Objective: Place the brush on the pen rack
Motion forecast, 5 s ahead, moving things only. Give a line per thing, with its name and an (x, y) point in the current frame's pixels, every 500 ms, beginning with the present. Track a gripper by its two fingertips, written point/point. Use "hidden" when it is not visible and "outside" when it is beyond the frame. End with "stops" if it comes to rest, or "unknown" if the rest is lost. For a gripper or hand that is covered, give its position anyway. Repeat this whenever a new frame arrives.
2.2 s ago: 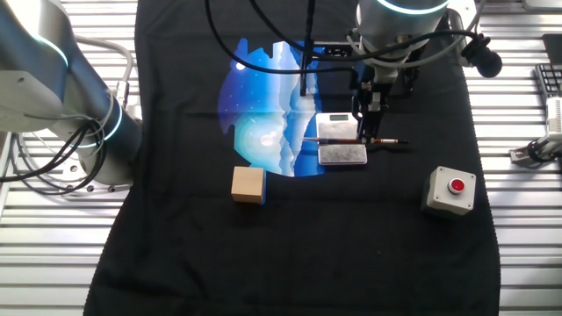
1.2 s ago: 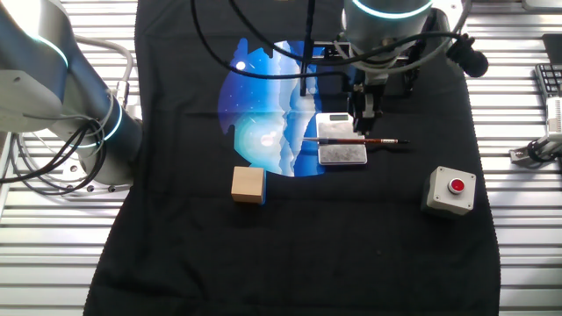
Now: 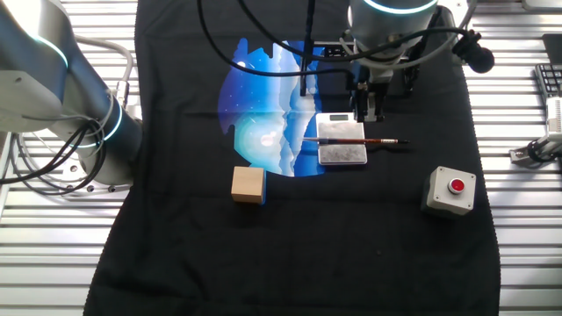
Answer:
black two-finger gripper: (361, 116)/(363, 122) (360, 117)/(362, 123) (360, 117)/(362, 123) (360, 117)/(362, 123) (360, 117)/(362, 123) (359, 116)/(360, 122) (358, 115)/(360, 121) (359, 115)/(360, 121) (361, 116)/(362, 123) (364, 123)/(366, 129) (366, 129)/(368, 135)

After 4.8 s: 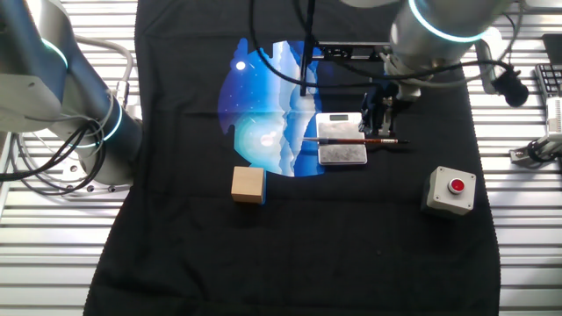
black two-finger gripper: (366, 129)/(368, 135) (366, 130)/(368, 136) (366, 130)/(369, 136) (366, 133)/(369, 139) (366, 136)/(368, 142) (368, 137)/(371, 142) (372, 135)/(375, 141) (376, 134)/(378, 140) (375, 135)/(378, 141) (373, 131)/(376, 147) (371, 128)/(375, 152)

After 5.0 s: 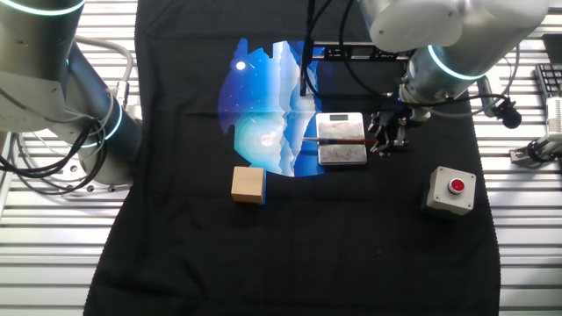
red-handled brush with clear cap: (357, 140) (357, 140) (357, 140) (357, 140) (357, 140) (357, 141) (357, 138) (357, 126) (355, 113) (348, 98) (336, 87)
black two-finger gripper: (371, 128)/(375, 152) (371, 131)/(373, 148) (370, 132)/(373, 148) (370, 133)/(372, 147) (371, 136)/(372, 145) (371, 139)/(371, 144) (375, 135)/(376, 140) (378, 120)/(380, 126) (379, 102)/(382, 107) (371, 83)/(375, 87) (360, 66)/(365, 70)

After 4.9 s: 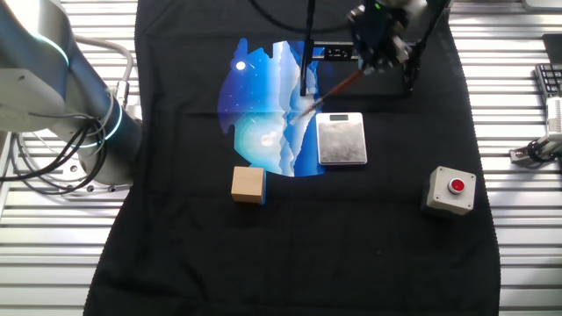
red-handled brush with clear cap: (337, 88) (332, 85) (326, 82) (328, 79) (332, 75) (336, 71) (339, 67) (342, 63) (345, 60) stops
black two-finger gripper: (362, 67)/(366, 71) (354, 61)/(359, 65) (347, 56)/(352, 59) (347, 48)/(352, 51) (348, 41)/(354, 43) (350, 33)/(356, 35) (351, 30)/(356, 32) (352, 26)/(357, 28) (353, 23)/(358, 24) (356, 18)/(362, 20) (356, 17)/(362, 18)

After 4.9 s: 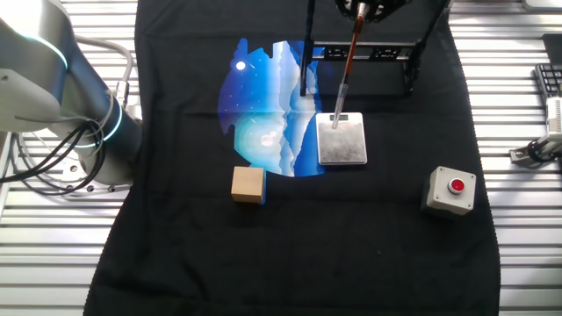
red-handled brush with clear cap: (350, 59) (349, 60) (352, 61) (357, 63) (371, 65) (379, 75) (379, 75) (381, 72) stops
black two-finger gripper: (357, 17)/(363, 18) (355, 17)/(361, 18) (356, 18)/(362, 20) (358, 21)/(364, 22) (373, 24)/(379, 25) (380, 35)/(386, 36) (380, 34)/(386, 35) (379, 31)/(385, 32) stops

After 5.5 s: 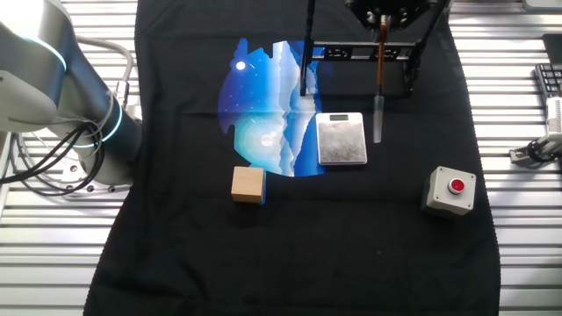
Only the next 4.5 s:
red-handled brush with clear cap: (381, 70) (378, 70) (384, 70) (393, 69) (400, 65) (400, 62) (398, 61) (396, 61) (395, 59) (391, 59)
black two-finger gripper: (380, 26)/(386, 26) (377, 27)/(384, 27) (382, 27)/(388, 27) (389, 26)/(395, 26) (395, 23)/(401, 23) (396, 20)/(402, 20) (396, 20)/(402, 20) (394, 20)/(400, 20) stops

